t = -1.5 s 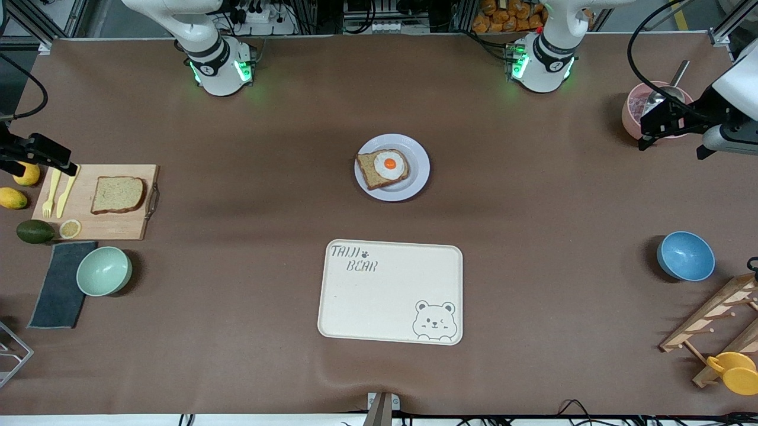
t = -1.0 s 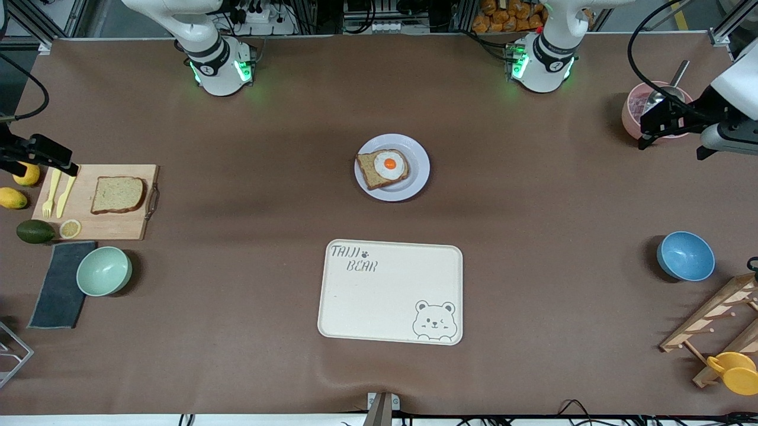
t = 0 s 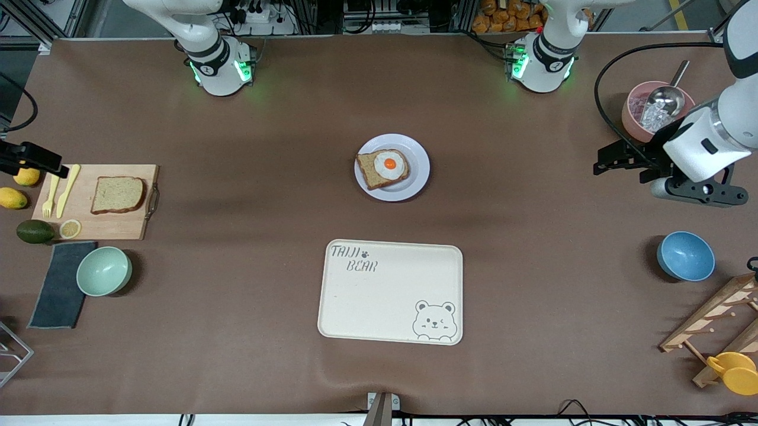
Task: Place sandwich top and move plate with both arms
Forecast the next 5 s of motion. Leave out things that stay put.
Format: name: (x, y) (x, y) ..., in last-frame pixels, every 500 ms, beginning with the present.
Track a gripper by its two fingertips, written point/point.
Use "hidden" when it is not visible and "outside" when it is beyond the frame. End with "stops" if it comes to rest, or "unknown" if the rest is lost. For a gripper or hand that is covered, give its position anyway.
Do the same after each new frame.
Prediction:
plain bread slice: (118, 194) (118, 194) (118, 194) (118, 194) (118, 194) (118, 194) (120, 194) (126, 196) (136, 201) (149, 206) (184, 221)
robot's left gripper: (596, 171)/(638, 178) (573, 174)/(611, 181) (539, 177)/(572, 183) (499, 173)/(530, 178) (488, 177)/(516, 181) (468, 179)/(495, 182) (461, 179)/(487, 182) (459, 180)/(485, 183) (458, 191)/(484, 193) (456, 201)/(482, 203) (457, 202)/(482, 204)
robot's right gripper: (21, 171)/(66, 174) (17, 172)/(56, 174) (33, 184)/(65, 182) (55, 198)/(81, 195) (69, 198)/(91, 194) (81, 198)/(99, 194) (96, 198)/(108, 196) (102, 198)/(105, 197) (110, 201)/(112, 201) (124, 208)/(125, 208) (160, 222)/(161, 222)

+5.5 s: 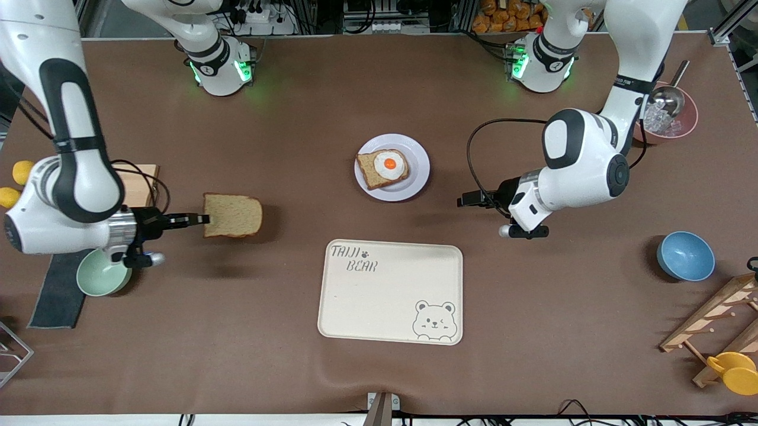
plain bread slice: (232, 215) (288, 206) (340, 190) (364, 171) (375, 166) (385, 163) stops
robot's left gripper: (458, 203)/(484, 205) (459, 204)/(485, 205) (459, 199)/(482, 197) (462, 187)/(485, 187) (456, 183)/(478, 183) (453, 183)/(476, 183) (448, 184)/(469, 184) (442, 178)/(459, 181) (433, 169)/(449, 176) (421, 160)/(435, 170) (419, 159)/(432, 169)
robot's right gripper: (208, 218)/(209, 218) (263, 209)/(264, 209) (318, 195)/(319, 194) (344, 174)/(345, 174) (362, 164)/(363, 163) (367, 161)/(372, 160) (360, 166)/(372, 163) (329, 188)/(343, 186) (268, 206)/(281, 204) (220, 212)/(233, 211) (147, 227)/(165, 223)

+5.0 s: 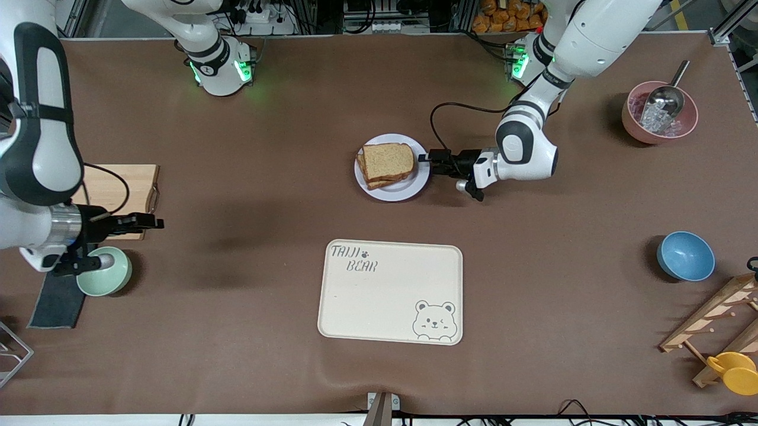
plain bread slice: (388, 162) (388, 162) (389, 162) (390, 161) (390, 169) (390, 180) (390, 191) (394, 220) (395, 253) (387, 274) (385, 282)
white round plate: (392, 167) (392, 167) (392, 167) (392, 167) (392, 176) (392, 187) (392, 199) (397, 227) (400, 258) (393, 276) (391, 284)
bread slice with fried egg: (384, 168) (384, 168) (384, 168) (384, 168) (383, 178) (382, 191) (382, 203) (386, 234) (389, 269) (383, 288) (382, 295)
robot's left gripper: (418, 159)/(431, 170) (417, 162)/(429, 172) (412, 161)/(424, 172) (412, 166)/(418, 172) (413, 169)/(414, 171) (416, 176)/(417, 177) (415, 192)/(416, 193) (421, 219)/(422, 219) (427, 249)/(428, 249) (415, 264)/(416, 263) (413, 270)/(414, 269)
robot's right gripper: (141, 228)/(161, 224) (78, 221)/(118, 212) (48, 179)/(91, 171) (53, 169)/(97, 162) (50, 172)/(97, 167) (40, 174)/(89, 170) (41, 176)/(90, 172) (42, 177)/(90, 173) (46, 180)/(93, 177) stops

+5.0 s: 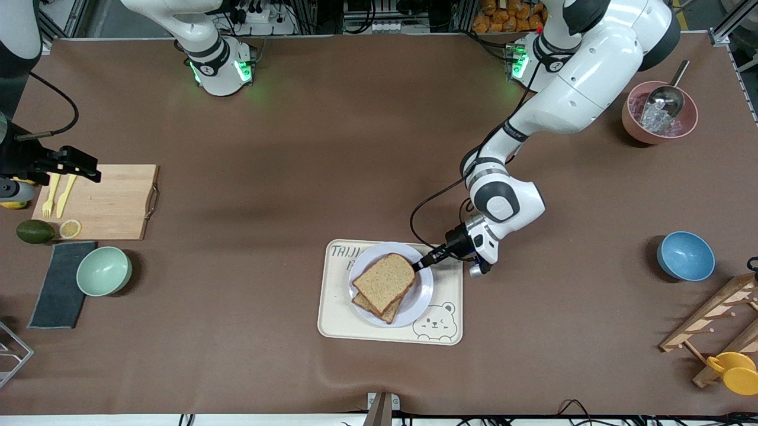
robot's left gripper: (413, 270)/(414, 269) (414, 274)/(417, 272) (427, 281)/(441, 273) (443, 278)/(459, 270) (478, 277)/(499, 274) (505, 279)/(530, 280) (537, 266)/(566, 273) (562, 241)/(596, 247) (598, 209)/(639, 211) (613, 176)/(659, 177) (613, 161)/(661, 163)

